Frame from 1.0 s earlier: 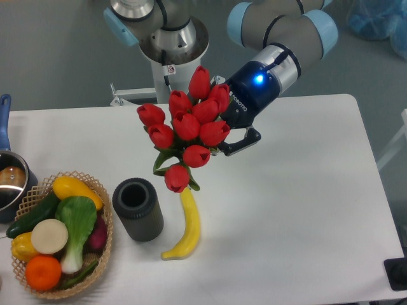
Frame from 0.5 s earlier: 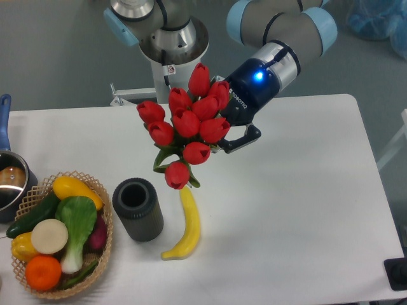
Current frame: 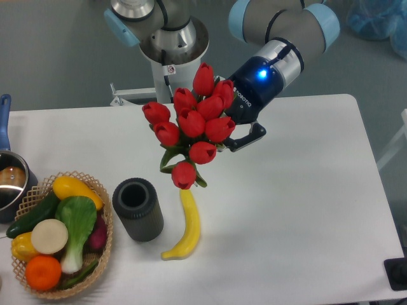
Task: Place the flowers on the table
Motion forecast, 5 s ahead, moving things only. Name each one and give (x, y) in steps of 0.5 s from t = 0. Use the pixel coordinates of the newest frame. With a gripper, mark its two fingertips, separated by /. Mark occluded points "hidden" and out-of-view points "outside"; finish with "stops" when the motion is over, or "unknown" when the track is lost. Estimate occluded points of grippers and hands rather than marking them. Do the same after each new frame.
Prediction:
red tulip bouquet: (193, 128) (203, 141) (223, 159) (253, 175) (265, 186) (266, 192) (263, 198) (261, 202) (257, 203) (247, 201) (236, 200)
gripper: (202, 155)/(180, 132) (215, 161)/(191, 140) (239, 173)/(214, 158) (273, 177)/(250, 168) (285, 184)/(264, 176) (284, 185)/(264, 178) (281, 191)/(262, 183) (278, 195)/(259, 187) (276, 195)/(257, 187) (265, 192)/(248, 184) (266, 194)/(241, 181)

